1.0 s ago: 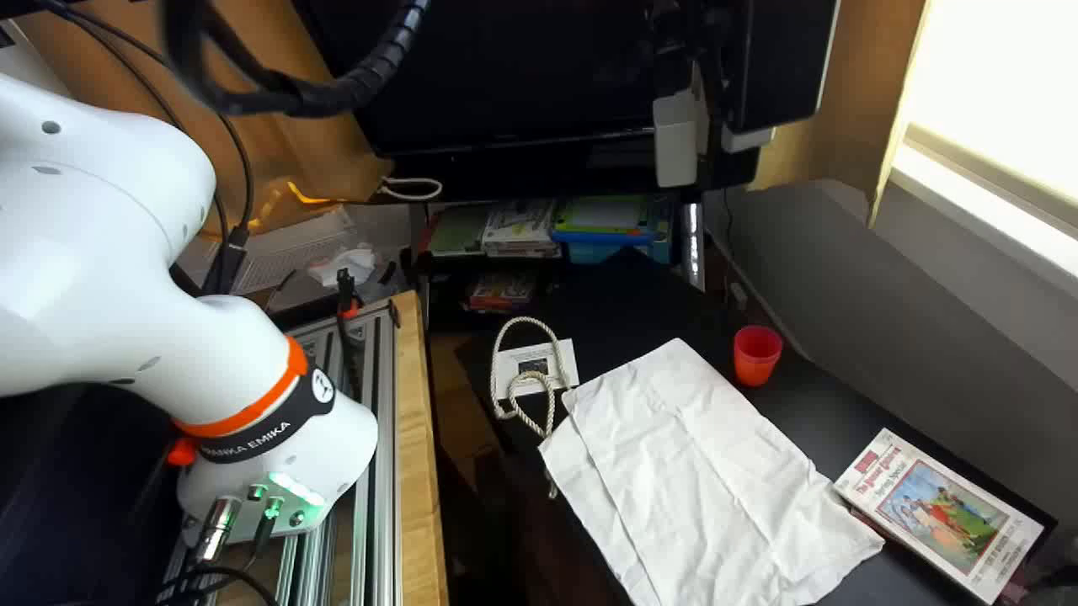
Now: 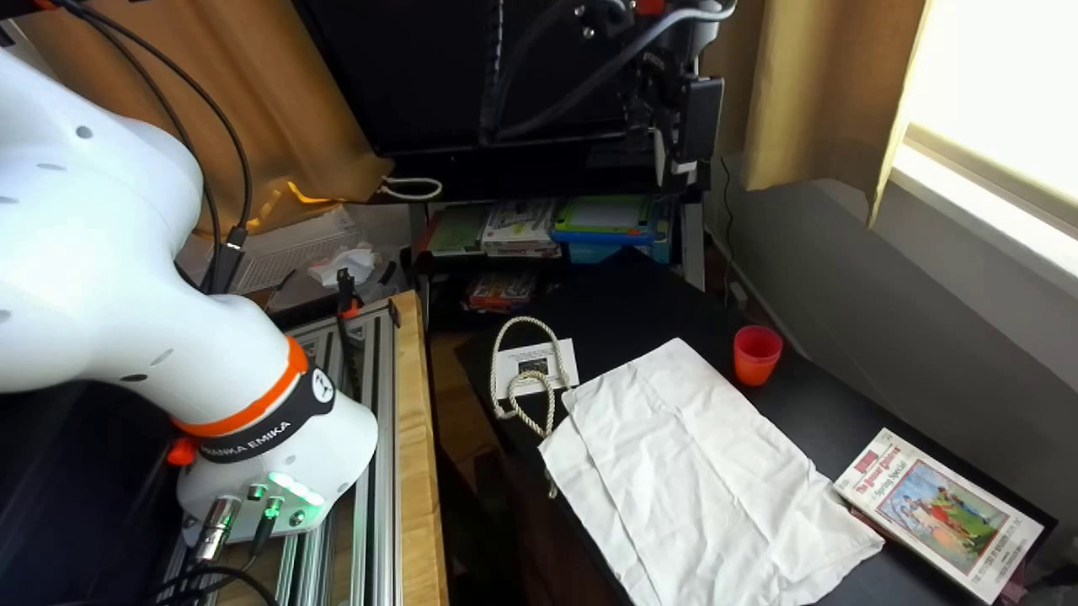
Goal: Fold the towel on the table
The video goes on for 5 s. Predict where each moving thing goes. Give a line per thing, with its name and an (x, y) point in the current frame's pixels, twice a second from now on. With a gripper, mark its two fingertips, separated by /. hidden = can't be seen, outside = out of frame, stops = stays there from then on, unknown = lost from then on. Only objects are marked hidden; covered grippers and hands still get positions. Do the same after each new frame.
gripper: (674, 193)/(638, 154) (684, 238)/(669, 204) (681, 249)/(667, 215) (646, 288)/(641, 256) (649, 300)/(644, 269) (654, 334)/(650, 303) (659, 341)/(656, 310) (667, 354)/(665, 322) (676, 355)/(674, 323) (682, 357)/(678, 326) (684, 350)/(682, 337)

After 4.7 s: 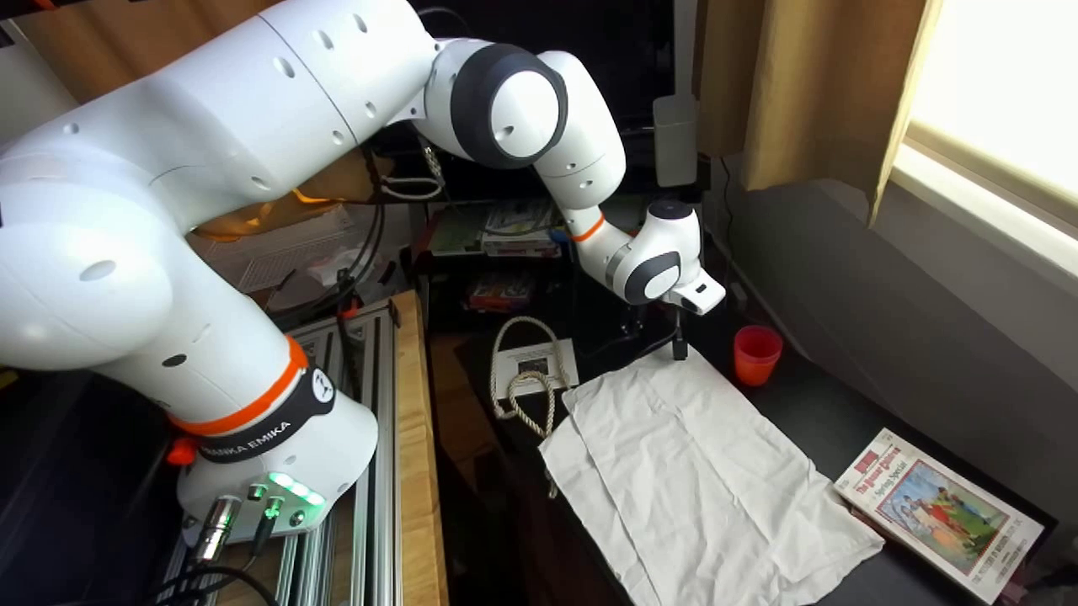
white towel: (699, 486) (700, 483) (701, 480) (701, 483) (701, 487) (702, 493) (706, 502) (708, 508) (713, 516) (720, 526) (724, 531)
gripper: (681, 358)/(678, 335) (686, 345)/(686, 341) (689, 341)/(689, 340) (681, 350)/(681, 348) (686, 371)/(686, 369) (692, 390)/(691, 389) (723, 439)/(722, 437) (748, 472)/(746, 470) (766, 489)/(765, 487) (822, 522)/(820, 520) (855, 527)/(853, 525)

